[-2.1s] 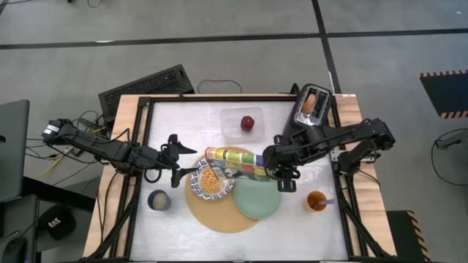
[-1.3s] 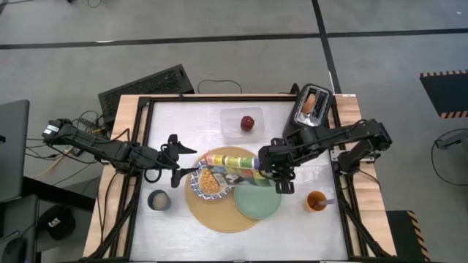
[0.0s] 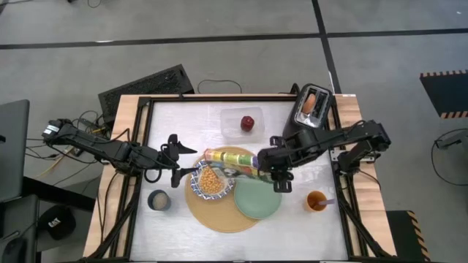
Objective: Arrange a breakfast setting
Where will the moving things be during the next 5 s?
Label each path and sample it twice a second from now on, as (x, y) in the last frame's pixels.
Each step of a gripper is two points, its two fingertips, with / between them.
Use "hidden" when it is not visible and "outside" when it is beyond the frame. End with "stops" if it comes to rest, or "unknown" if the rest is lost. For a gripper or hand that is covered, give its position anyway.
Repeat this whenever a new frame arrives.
colorful cereal box: (237, 167) (237, 170) (238, 164) (238, 163) (239, 164) (239, 165) (244, 164) (250, 163) (246, 154) (241, 143) (234, 144)
robot's left gripper: (197, 152)/(198, 168) (197, 152)/(198, 168) (197, 152)/(198, 168) (197, 153)/(198, 168) (197, 153)/(198, 168) (197, 153)/(198, 168) (197, 153)/(198, 168) (197, 152)/(198, 168) (198, 153)/(200, 168) (213, 154)/(215, 170) (222, 156)/(223, 173)
robot's right gripper: (271, 174)/(271, 165) (270, 175)/(269, 166) (274, 176)/(273, 166) (273, 175)/(272, 166) (273, 174)/(272, 165) (272, 173)/(271, 164) (272, 177)/(271, 167) (278, 175)/(277, 166) (279, 167)/(278, 157) (268, 161)/(267, 152) (252, 166)/(251, 156)

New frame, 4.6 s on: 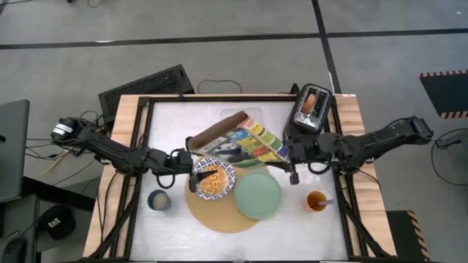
colorful cereal box: (240, 141) (233, 145) (226, 149) (218, 149) (204, 136) (189, 124) (177, 113) stops
robot's left gripper: (216, 154)/(218, 170) (222, 155)/(223, 172) (223, 157)/(223, 162) (219, 154)/(220, 159) (189, 132)/(191, 136) (171, 128)/(174, 130) (169, 131)/(173, 133) (168, 135)/(176, 139) (166, 140)/(175, 147) (168, 155)/(175, 163) (188, 166)/(188, 177)
robot's right gripper: (265, 162)/(264, 152) (250, 165)/(249, 155) (243, 165)/(243, 155) (250, 168)/(249, 150) (270, 164)/(270, 148) (262, 172)/(262, 156) (256, 175)/(256, 160) stops

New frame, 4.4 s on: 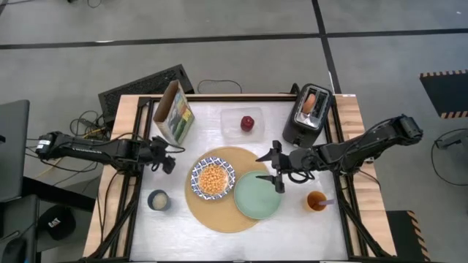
bagel half: (309, 104) (309, 104) (309, 104) (309, 104) (309, 104) hidden hidden hidden (309, 94) (297, 115) (283, 141)
robot's left gripper: (167, 152)/(174, 159) (184, 165)/(185, 175) (199, 172)/(197, 184) (207, 171)/(205, 184) (207, 168)/(206, 180) stops
robot's right gripper: (256, 177)/(256, 161) (256, 177)/(256, 161) (268, 161)/(271, 146) (293, 123)/(303, 113) (306, 107)/(319, 103) (300, 105)/(313, 102) (302, 104)/(312, 102) (306, 96)/(311, 95) (307, 92)/(313, 90) (301, 113)/(304, 110) (284, 146)/(286, 142)

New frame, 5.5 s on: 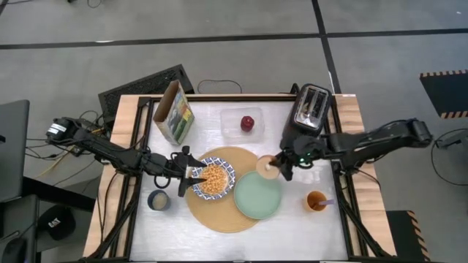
bagel half: (268, 167) (264, 178) (259, 188) (257, 195) stops
robot's right gripper: (269, 163)/(270, 160) (259, 178)/(260, 174) (257, 187)/(258, 182) (257, 182)/(257, 170) (247, 163)/(247, 150) (244, 141)/(245, 127) (243, 124)/(250, 111) (240, 119)/(249, 108) (242, 125)/(252, 114) (245, 130)/(253, 120) (244, 126)/(251, 116)

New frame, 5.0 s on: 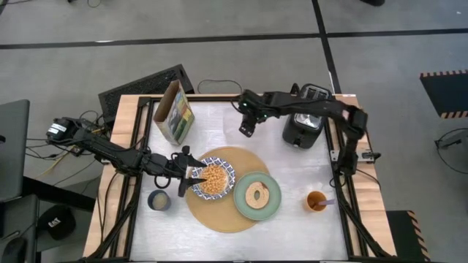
red apple: (249, 121) (246, 138) hidden hidden hidden (243, 156) stops
robot's right gripper: (244, 126)/(251, 116) (243, 144)/(247, 132) (239, 161)/(242, 148) (240, 165)/(243, 151) (241, 162)/(244, 146) (263, 166)/(266, 148) (293, 179)/(299, 163) (328, 197)/(342, 189) (327, 207)/(339, 200) (326, 205)/(334, 201) (329, 202)/(330, 201)

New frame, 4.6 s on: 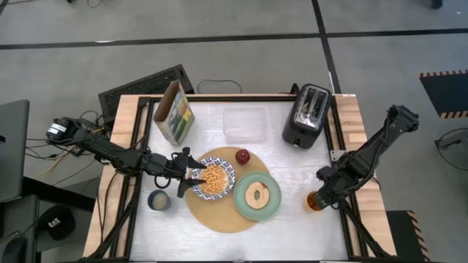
spoon with purple handle: (321, 203) hidden hidden hidden hidden hidden hidden (324, 191) (314, 181) (288, 174) (259, 167)
robot's left gripper: (207, 168)/(206, 181) (207, 168)/(206, 181) (207, 168)/(206, 181) (207, 168)/(206, 181) (207, 168)/(206, 181) (207, 168)/(206, 181) (207, 168)/(206, 181) (207, 168)/(206, 181) (207, 168)/(206, 181) (208, 167)/(207, 180) (216, 160)/(215, 178)
robot's right gripper: (327, 204)/(333, 201) (329, 202)/(330, 201) (327, 201)/(329, 200) (326, 205)/(336, 200) (328, 209)/(337, 205) (330, 206)/(335, 204) (332, 205)/(335, 204) (335, 199)/(337, 198) (335, 191)/(337, 190) (305, 182)/(306, 180) (274, 173)/(274, 171)

